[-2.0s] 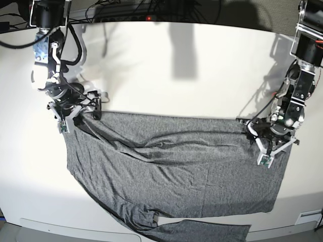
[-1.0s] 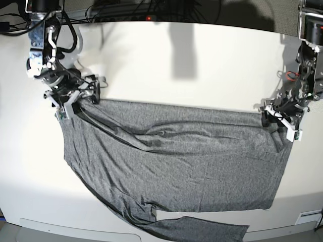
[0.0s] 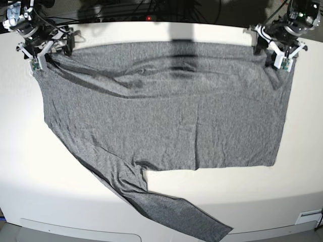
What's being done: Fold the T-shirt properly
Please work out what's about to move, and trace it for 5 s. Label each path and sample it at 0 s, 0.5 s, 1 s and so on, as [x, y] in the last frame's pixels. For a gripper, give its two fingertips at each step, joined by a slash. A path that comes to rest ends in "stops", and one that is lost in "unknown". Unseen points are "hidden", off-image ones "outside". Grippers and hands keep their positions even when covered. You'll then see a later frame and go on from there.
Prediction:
gray long-sleeved T-shirt: [165, 116] [165, 109] [166, 108] stops
robot's left gripper: [266, 49]/[251, 44] [264, 42]/[250, 36] [264, 42]/[249, 35] [274, 50]/[259, 43] [275, 78]/[257, 69] [282, 82]/[258, 70] [275, 79]/[250, 69] [277, 92]/[251, 83] [290, 150]/[262, 143] [298, 187]/[271, 178] [296, 192]/[277, 182]
robot's right gripper: [70, 47]/[52, 54] [68, 35]/[50, 43] [68, 43]/[50, 51] [69, 51]/[51, 59] [69, 63]/[50, 71] [69, 63]/[50, 71] [73, 68]/[52, 76] [85, 101]/[64, 105] [91, 146]/[69, 151] [128, 183]/[104, 196] [120, 211]/[93, 221]

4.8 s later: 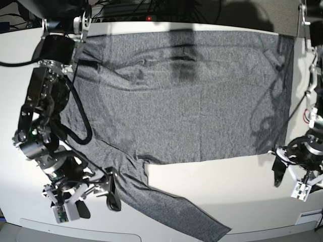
robot's left gripper: [299, 192]/[277, 184] [319, 197]/[303, 193] [317, 194]/[303, 196] [292, 143]/[277, 142] [285, 143]/[270, 142] [266, 145]/[251, 145] [266, 146]/[251, 147] [267, 147]/[266, 147] stops
robot's right gripper: [120, 210]/[94, 220] [119, 208]/[93, 219] [120, 205]/[94, 215] [126, 195]/[102, 206] [127, 192]/[103, 202] [127, 189]/[103, 200] [126, 188]/[102, 199] [126, 187]/[102, 199] [102, 193]/[80, 197] [100, 183]/[81, 183] [97, 162]/[79, 163]

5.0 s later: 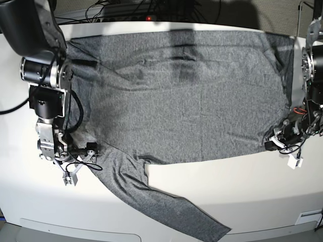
gray long-sleeved T-shirt: [167, 107] [167, 107] [167, 107] [167, 107] [166, 107] [165, 102] [163, 96] [157, 89] [155, 85] [153, 83] [154, 82]
robot's left gripper: [267, 147]/[266, 147] [267, 147]/[266, 147] [267, 147]/[266, 147] [263, 156]/[262, 156] [261, 156]/[261, 157] [274, 137]/[273, 137] [287, 123]/[286, 123] [292, 95]/[291, 95] [286, 65]/[286, 65] [278, 62]/[277, 62] [281, 61]/[281, 60]
robot's right gripper: [97, 162]/[79, 163] [93, 158]/[80, 157] [83, 157]/[83, 157] [84, 172]/[84, 172] [80, 160]/[79, 160] [71, 158]/[70, 158] [69, 152]/[69, 152] [60, 134]/[59, 134] [62, 117]/[62, 117] [54, 110]/[53, 110] [52, 97]/[51, 97]

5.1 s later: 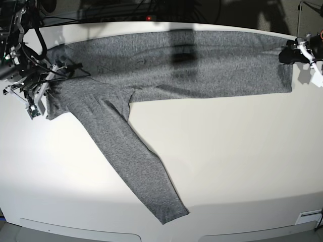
gray long-sleeved T-shirt: [154, 82] [154, 81] [154, 81] [154, 81] [154, 81] [154, 81] [154, 81] [155, 81] [158, 79] [162, 77] [163, 76]
robot's left gripper: [282, 60]/[281, 59] [280, 56]/[279, 56] [283, 56]/[278, 55] [289, 83]/[284, 82] [288, 126]/[282, 125] [272, 120]/[267, 120] [270, 116]/[264, 116] [270, 116]/[264, 116] [270, 116]/[264, 116] [271, 116]/[265, 116] [274, 125]/[269, 125]
robot's right gripper: [52, 96]/[51, 96] [52, 85]/[52, 85] [61, 79]/[43, 89] [72, 105]/[52, 114] [95, 170]/[75, 175] [137, 196]/[120, 198] [130, 188]/[130, 188] [145, 159]/[145, 159] [180, 126]/[180, 126] [179, 84]/[179, 85] [178, 113]/[165, 125]

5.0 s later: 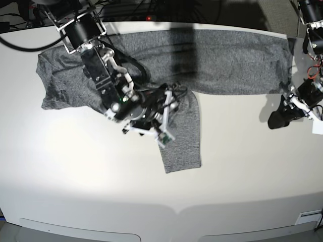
gray long-sleeved T-shirt: [163, 76] [163, 76] [164, 76] [165, 76] [169, 76] [171, 76] stops
robot's left gripper: [274, 125]/[269, 125] [212, 169]/[204, 164] [182, 151]/[175, 146] [199, 140]/[192, 135] [239, 121]/[232, 119] [259, 104]/[254, 103] [272, 107]/[267, 107] [244, 109]/[239, 109] [274, 115]/[267, 113] [271, 147]/[263, 142] [278, 154]/[268, 144]
robot's right gripper: [178, 113]/[165, 125] [118, 171]/[100, 174] [92, 168]/[76, 170] [93, 167]/[76, 168] [94, 168]/[77, 169] [94, 168]/[77, 170] [94, 168]/[77, 170] [94, 168]/[78, 170] [94, 167]/[77, 169] [94, 167]/[77, 169] [95, 163]/[79, 165]

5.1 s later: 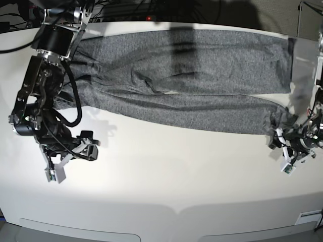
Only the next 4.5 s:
gray long-sleeved T-shirt: [173, 76] [173, 76] [173, 76] [173, 76] [172, 77] [170, 78] [166, 82] [165, 76] [164, 71] [164, 71]
robot's left gripper: [282, 153]/[270, 145] [276, 142]/[267, 139] [266, 144]/[266, 144] [266, 145]/[265, 145] [266, 145]/[265, 145] [262, 148]/[261, 148] [260, 137]/[259, 136] [280, 122]/[279, 121] [278, 102]/[277, 101] [277, 101]/[276, 101]
robot's right gripper: [95, 162]/[79, 164] [95, 161]/[79, 163] [95, 140]/[80, 146] [114, 108]/[104, 116] [107, 112]/[107, 112] [106, 127]/[105, 127] [97, 140]/[97, 140] [83, 121]/[83, 122] [68, 112]/[67, 112] [77, 107]/[68, 115]

